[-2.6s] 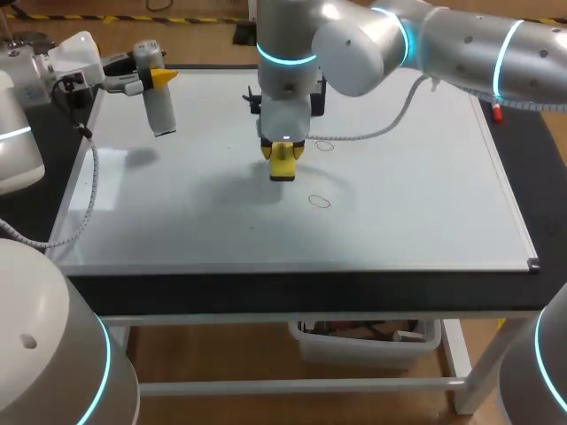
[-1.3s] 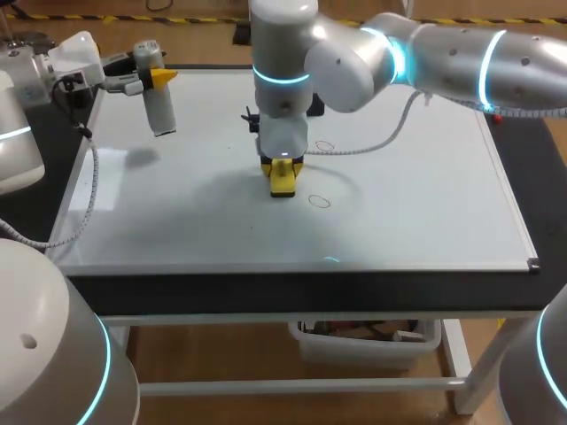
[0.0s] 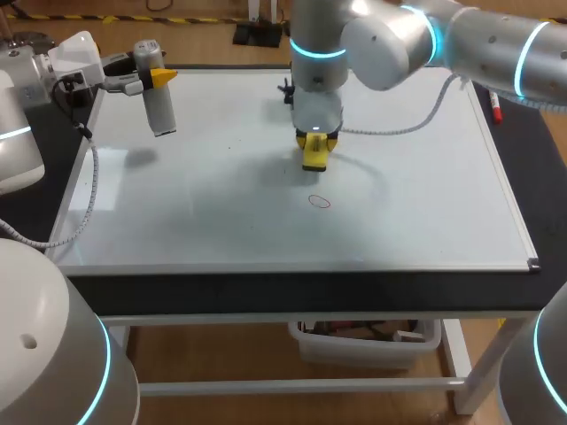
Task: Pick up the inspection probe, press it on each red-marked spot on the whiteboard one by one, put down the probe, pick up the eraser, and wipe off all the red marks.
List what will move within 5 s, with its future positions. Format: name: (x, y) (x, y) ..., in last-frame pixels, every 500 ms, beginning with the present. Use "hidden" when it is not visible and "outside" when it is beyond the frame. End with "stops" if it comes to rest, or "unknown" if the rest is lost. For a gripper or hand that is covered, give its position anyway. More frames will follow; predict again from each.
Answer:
grey inspection probe: (155, 89) (155, 89) (155, 89) (155, 89) (164, 89) (207, 90) (249, 98) (288, 104) (315, 105) (325, 104) (326, 104)
yellow whiteboard eraser: (316, 149) (371, 146) (426, 143) (443, 144) stops
robot's left gripper: (162, 62) (162, 62) (162, 62) (162, 62) (170, 62) (218, 64) (263, 74) (304, 84) (329, 85) (340, 84) (339, 84)
robot's right gripper: (316, 147) (373, 134) (429, 139) (448, 141) stops

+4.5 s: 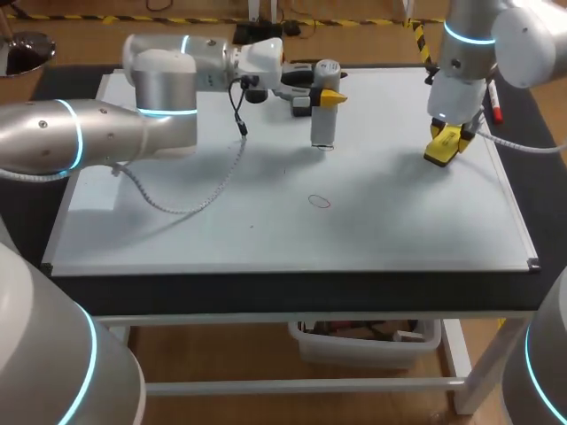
grey inspection probe: (325, 104) (326, 104) (327, 105) (325, 105) (323, 104) (287, 88) (236, 92) (216, 95) (196, 97) (188, 98) (188, 98)
yellow whiteboard eraser: (446, 145) (446, 145) (446, 145) (446, 145) (446, 145) (446, 145) (446, 145) (437, 144) (429, 142) (399, 142) (356, 142)
robot's left gripper: (340, 84) (339, 84) (342, 86) (340, 88) (337, 84) (299, 68) (246, 70) (205, 73) (197, 74) stops
robot's right gripper: (450, 142) (450, 142) (450, 142) (450, 142) (450, 142) (450, 142) (450, 142) (450, 142) (445, 140) (393, 144) (341, 142)

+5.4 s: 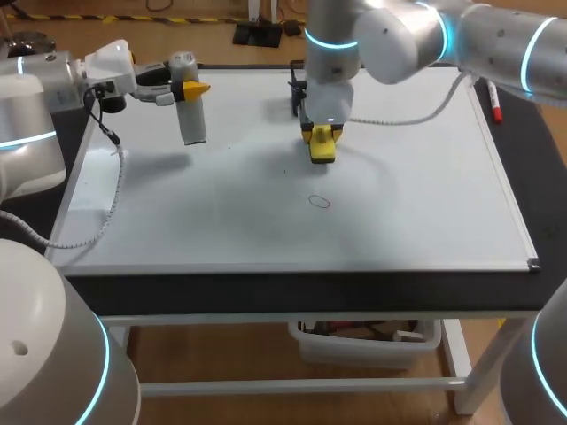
grey inspection probe: (189, 98) (189, 98) (189, 98) (189, 98) (189, 98) (189, 98) (189, 98) (220, 118) (251, 138) (284, 155) (312, 163)
yellow whiteboard eraser: (322, 142) (319, 144) (329, 145) (346, 142) (365, 138) (402, 138) (412, 140) stops
robot's left gripper: (197, 74) (197, 74) (197, 74) (197, 74) (197, 74) (197, 74) (197, 74) (209, 79) (253, 108) (298, 135) (329, 146)
robot's right gripper: (322, 139) (318, 143) (328, 143) (350, 143) (367, 135) (402, 135) (414, 137) stops

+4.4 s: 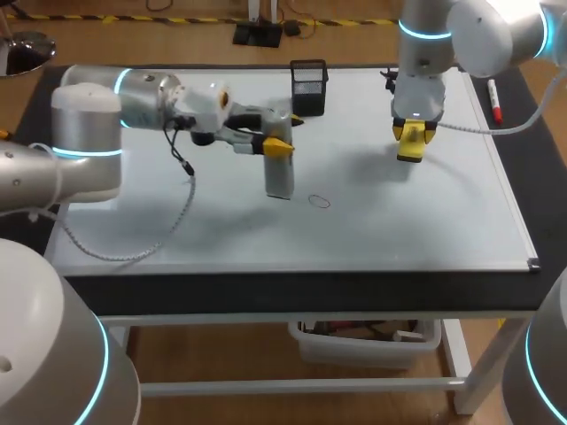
grey inspection probe: (277, 153) (310, 163) (319, 165) (320, 165) (321, 165) (322, 165) (308, 151) (266, 126) (224, 119) (200, 121) (186, 123)
yellow whiteboard eraser: (412, 140) (412, 140) (412, 140) (412, 140) (412, 140) (412, 140) (412, 140) (412, 140) (412, 140) (411, 141) (396, 147)
robot's left gripper: (290, 131) (326, 145) (334, 148) (336, 148) (337, 148) (337, 148) (331, 134) (278, 104) (229, 98) (202, 98) (196, 100)
robot's right gripper: (414, 137) (414, 137) (414, 137) (414, 137) (414, 137) (414, 137) (414, 137) (414, 137) (414, 137) (414, 137) (401, 141)

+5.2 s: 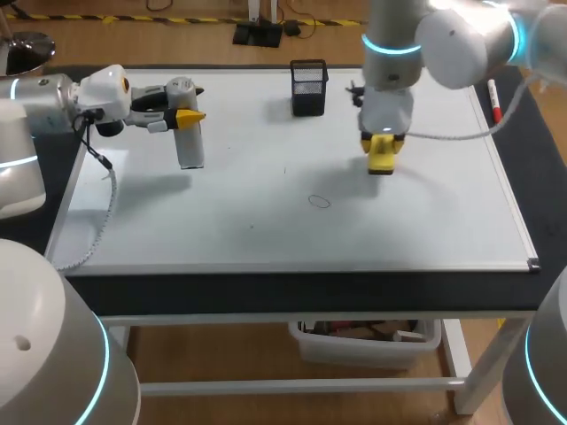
yellow whiteboard eraser: (382, 152) (339, 169) (305, 190) (299, 196) (304, 199) (322, 200) (339, 202) (357, 185) (362, 179) (375, 157) (380, 133)
robot's right gripper: (383, 149) (336, 167) (304, 187) (299, 193) (304, 197) (320, 199) (340, 198) (356, 183) (363, 176) (377, 161) (382, 127)

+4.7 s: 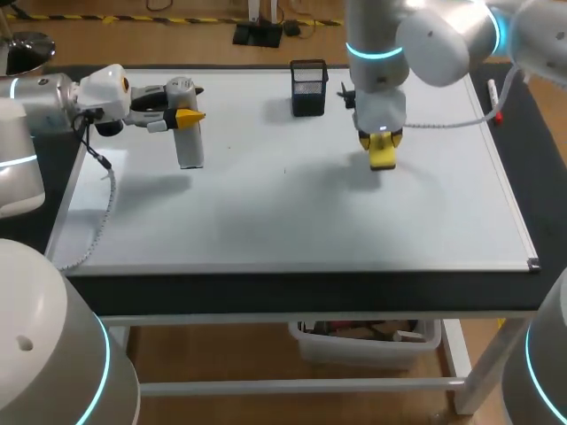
yellow whiteboard eraser: (381, 147) (380, 123) (376, 114) (372, 105) stops
robot's right gripper: (382, 144) (380, 120) (378, 106) (372, 104) (370, 102) (371, 102) (378, 95) (402, 68) (419, 37) (437, 21) (451, 16)

